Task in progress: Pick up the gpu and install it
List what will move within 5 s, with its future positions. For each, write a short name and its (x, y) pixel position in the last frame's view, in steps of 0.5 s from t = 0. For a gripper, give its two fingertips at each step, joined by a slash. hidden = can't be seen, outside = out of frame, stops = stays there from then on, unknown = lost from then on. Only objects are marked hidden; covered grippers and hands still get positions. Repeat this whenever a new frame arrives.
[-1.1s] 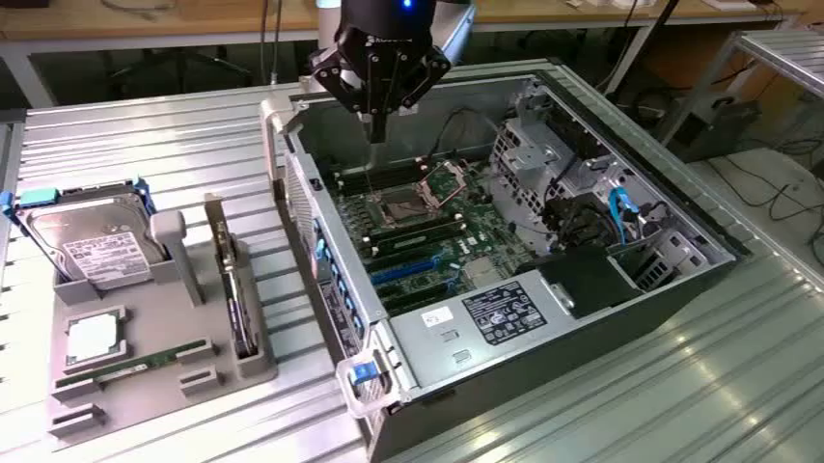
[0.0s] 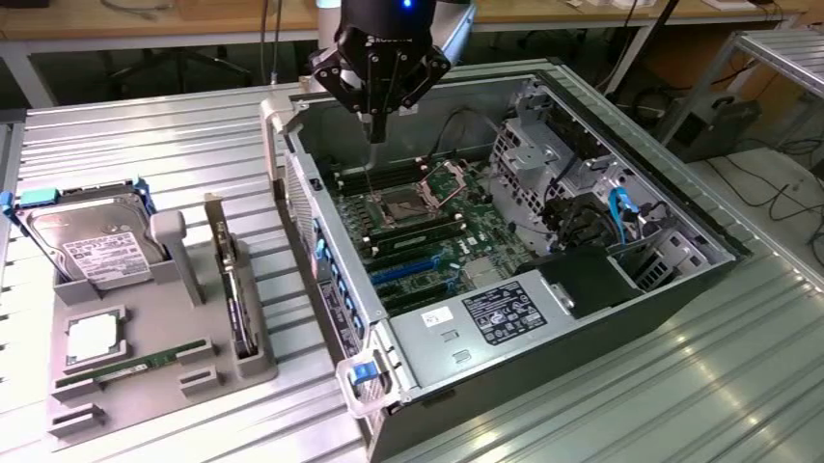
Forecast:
gripper: (376, 138)/(375, 138) (373, 139)/(373, 139) (357, 145)/(357, 145) (336, 152)/(336, 152) (313, 159)/(313, 159) (285, 168)/(284, 168) (253, 179)/(252, 179) (227, 190)/(227, 190) (208, 201)/(208, 201) stops

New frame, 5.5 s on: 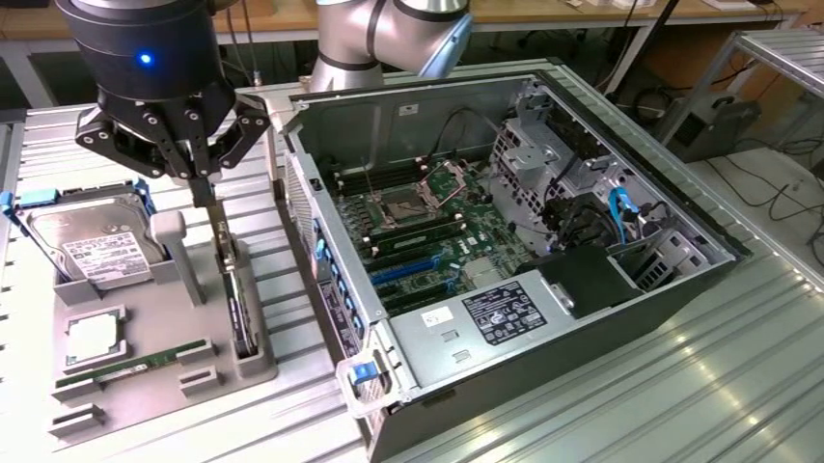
gripper: (208, 201)/(207, 202) (209, 207)/(208, 207) (212, 207)/(206, 208) (228, 215)/(196, 221) (231, 226)/(200, 232) (234, 235)/(203, 241) (236, 243)/(206, 249) (238, 251)/(209, 257) (240, 256)/(211, 262) stops

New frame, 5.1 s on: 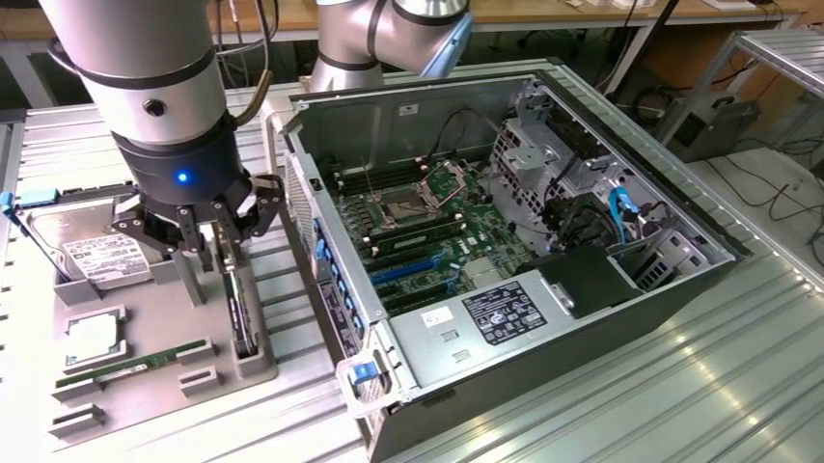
gripper: (241, 261)/(213, 267) (240, 267)/(212, 273) (241, 274)/(215, 280) (243, 279)/(217, 285) (245, 284)/(219, 291) (246, 287)/(220, 293) stops

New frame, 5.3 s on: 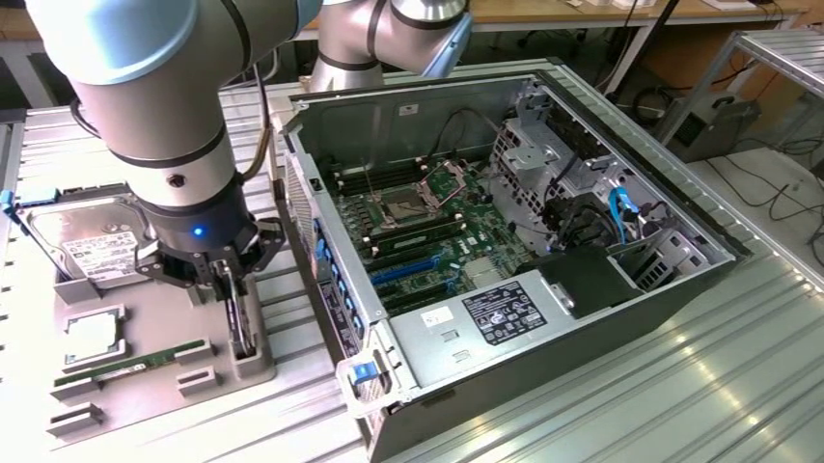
graphics card: (233, 295) (233, 295) (233, 295) (233, 294) (232, 291) (230, 286) (229, 279) (226, 268) (225, 250) (225, 229) (229, 207)
gripper: (242, 291)/(226, 295) (241, 291)/(226, 296) (241, 290)/(225, 296) (241, 289)/(225, 295) (240, 287)/(224, 292) (239, 282)/(223, 287) (236, 275)/(220, 280) (234, 266)/(218, 271) (232, 249)/(214, 254) (233, 232)/(214, 237) (237, 211)/(217, 216)

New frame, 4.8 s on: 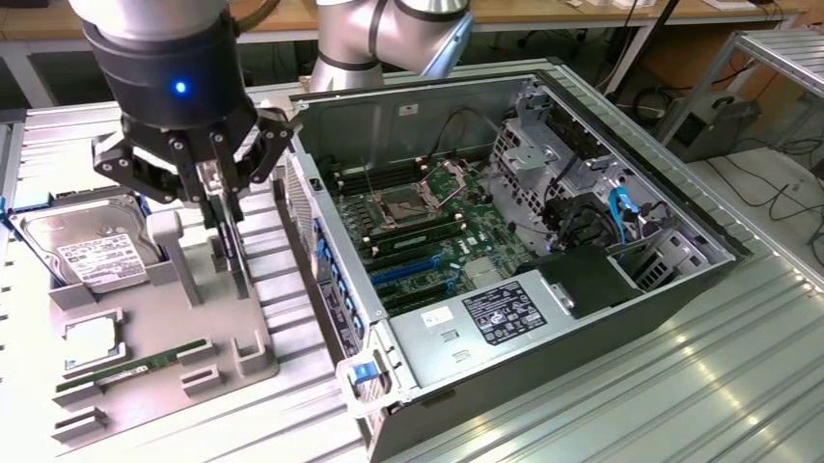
graphics card: (227, 213) (233, 196) (244, 184) (259, 175) (290, 170) (321, 167) (352, 165) (382, 165) (408, 165) (431, 165) (452, 164)
gripper: (235, 218)/(215, 223) (240, 200)/(220, 205) (249, 181)/(228, 186) (267, 161)/(245, 166) (294, 150)/(273, 154) (324, 145)/(304, 149) (353, 142)/(334, 146) (383, 147)/(366, 150) (414, 151)/(398, 155) (434, 153)/(419, 157) (457, 155)/(443, 158)

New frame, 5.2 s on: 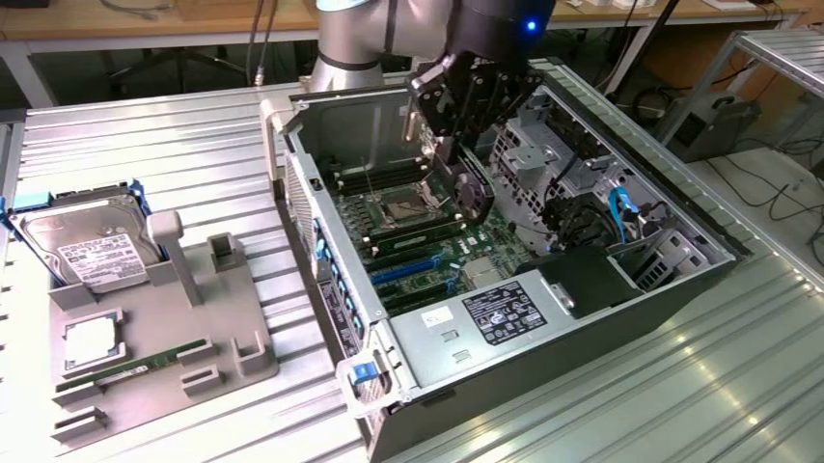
graphics card: (458, 163) (472, 162) (476, 163) (476, 163) (476, 163) (476, 163) (474, 163) (471, 162) (469, 162) stops
gripper: (464, 155)/(451, 159) (480, 157)/(467, 160) (482, 158)/(469, 161) (482, 158)/(469, 161) (482, 158)/(469, 161) (482, 158)/(469, 161) (481, 157)/(469, 162) stops

